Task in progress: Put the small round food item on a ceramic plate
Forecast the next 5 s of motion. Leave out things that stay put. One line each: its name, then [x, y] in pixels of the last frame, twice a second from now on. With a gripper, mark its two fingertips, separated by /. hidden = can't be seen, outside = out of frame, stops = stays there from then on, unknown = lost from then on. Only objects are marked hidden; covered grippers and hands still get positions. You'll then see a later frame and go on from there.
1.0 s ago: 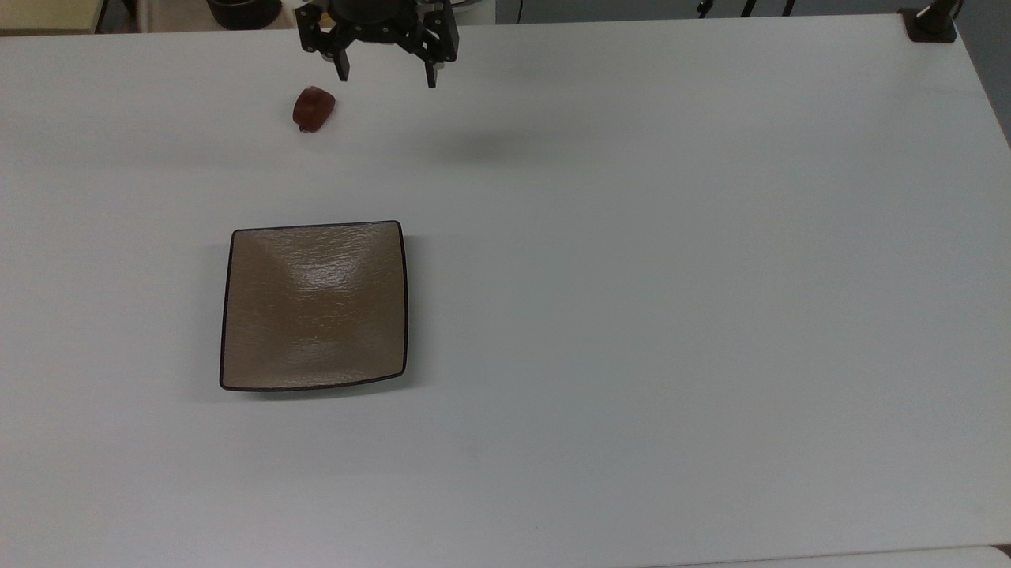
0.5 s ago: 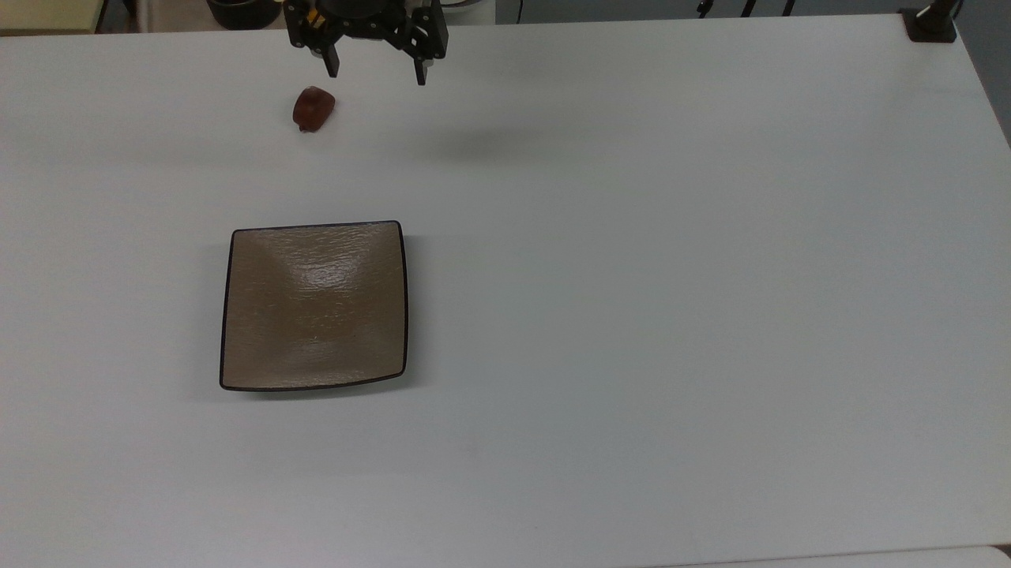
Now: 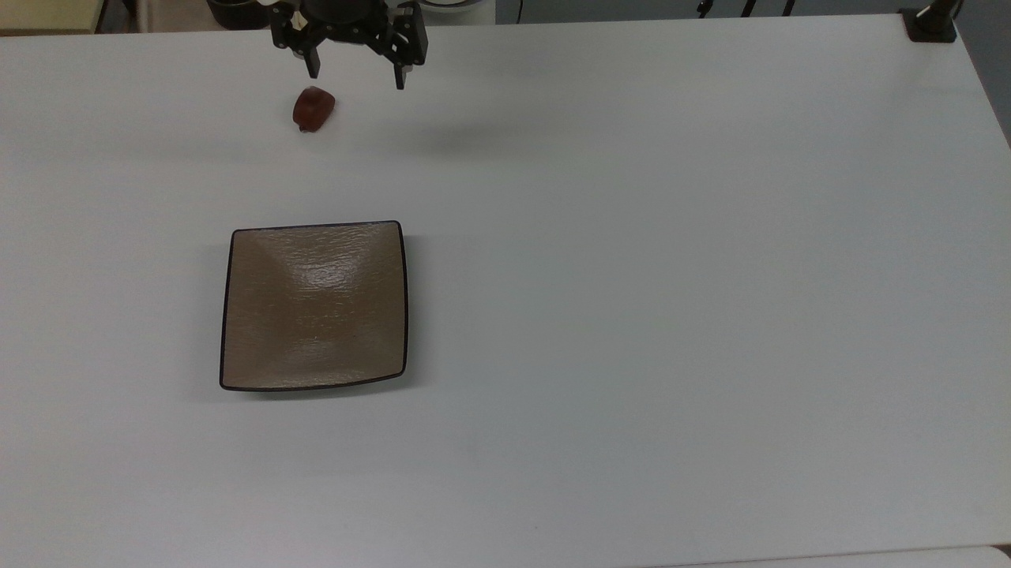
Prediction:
small reddish-brown food item: [313, 109] [313, 109] [313, 109] [313, 109] [310, 109] [285, 120] [280, 193] [296, 283] [300, 299] [290, 303] [289, 303]
gripper: [319, 72]/[397, 81] [286, 73]/[356, 87] [272, 86]/[336, 98] [276, 100]/[335, 111] [301, 113]/[315, 115] [278, 123]/[286, 124] [266, 190]/[274, 192] [284, 285]/[291, 289] [300, 302]/[322, 313] [276, 287]/[335, 316] [271, 271]/[332, 299]

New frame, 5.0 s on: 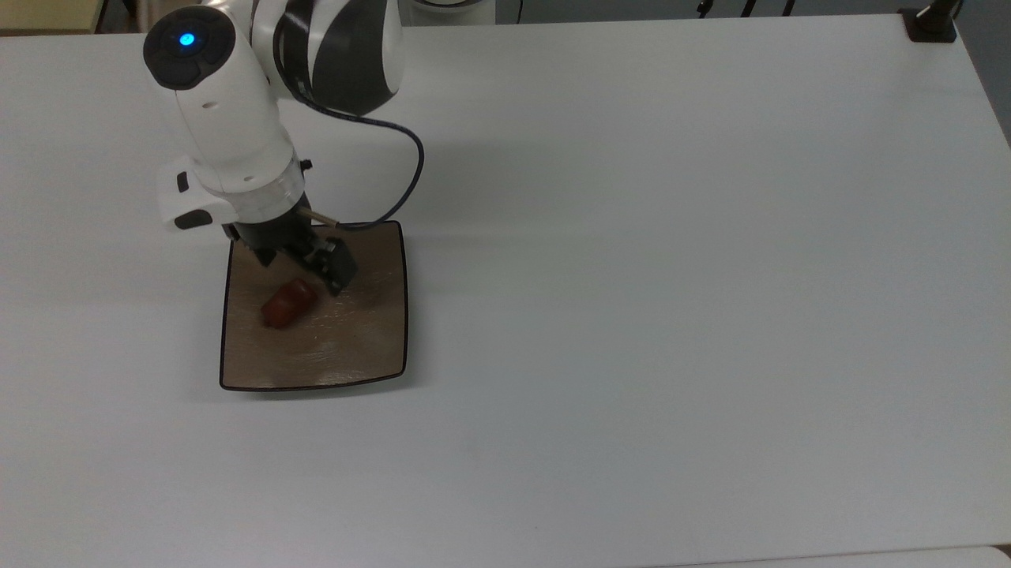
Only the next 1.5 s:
gripper: [272, 263]/[334, 291] [272, 168]/[343, 184] [270, 102]/[345, 116] [327, 83]/[402, 91]

